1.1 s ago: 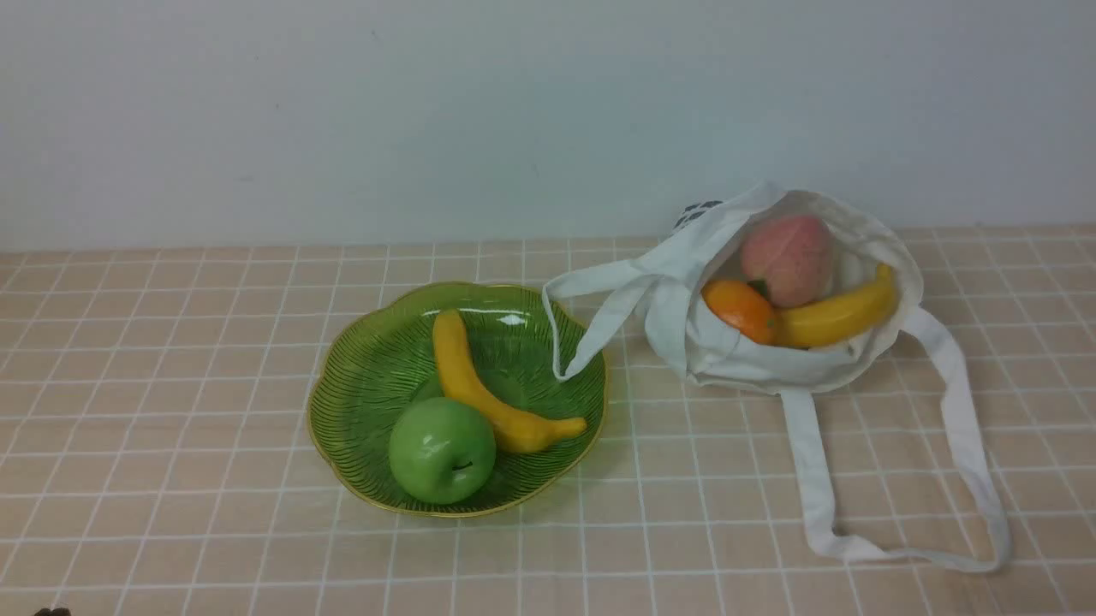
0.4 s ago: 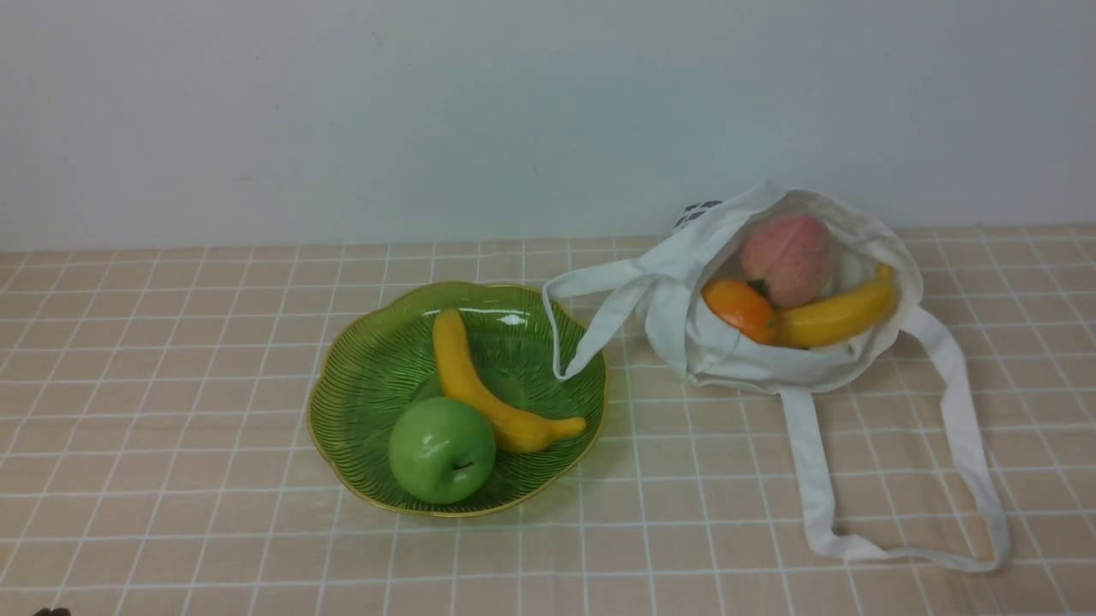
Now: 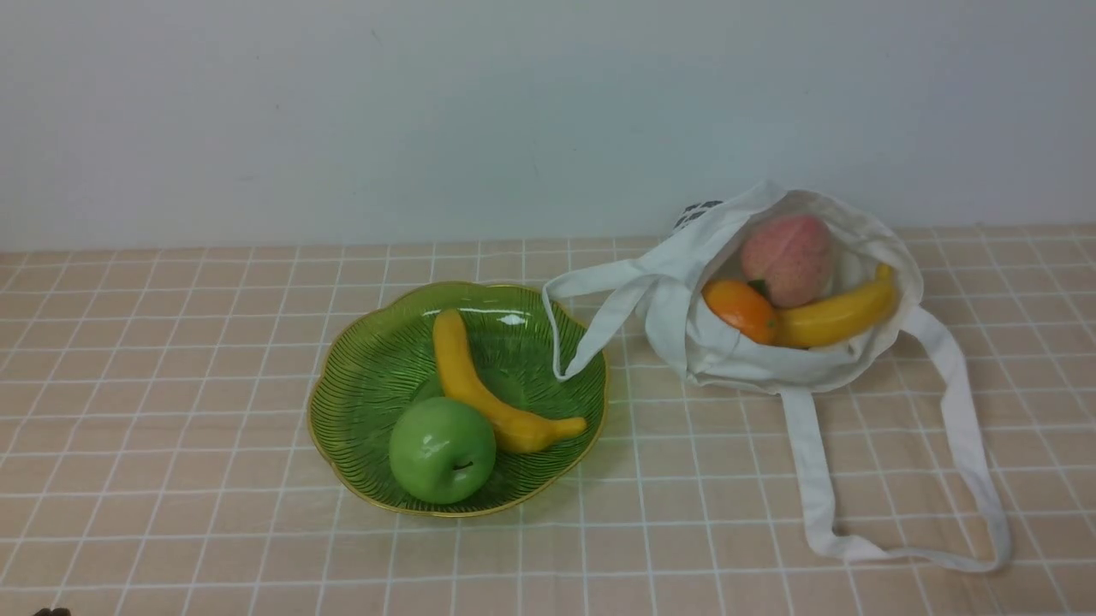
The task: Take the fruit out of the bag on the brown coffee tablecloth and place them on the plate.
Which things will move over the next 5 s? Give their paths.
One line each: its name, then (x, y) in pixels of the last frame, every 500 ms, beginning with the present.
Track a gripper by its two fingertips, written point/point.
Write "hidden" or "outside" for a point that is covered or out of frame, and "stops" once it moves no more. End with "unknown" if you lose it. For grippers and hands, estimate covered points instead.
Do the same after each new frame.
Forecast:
pink peach: (788, 262) (788, 262) (788, 262) (788, 262) (788, 262) (788, 262) (813, 245) (725, 253) (509, 302) (494, 318) (492, 316)
robot's right gripper: outside outside outside (1039, 231)/(1039, 231) (828, 207)/(852, 204) (772, 240)/(842, 246) (773, 246)/(828, 250) (729, 199)/(789, 190) (467, 309)/(522, 276) (473, 313)/(536, 275) (570, 244)/(617, 217)

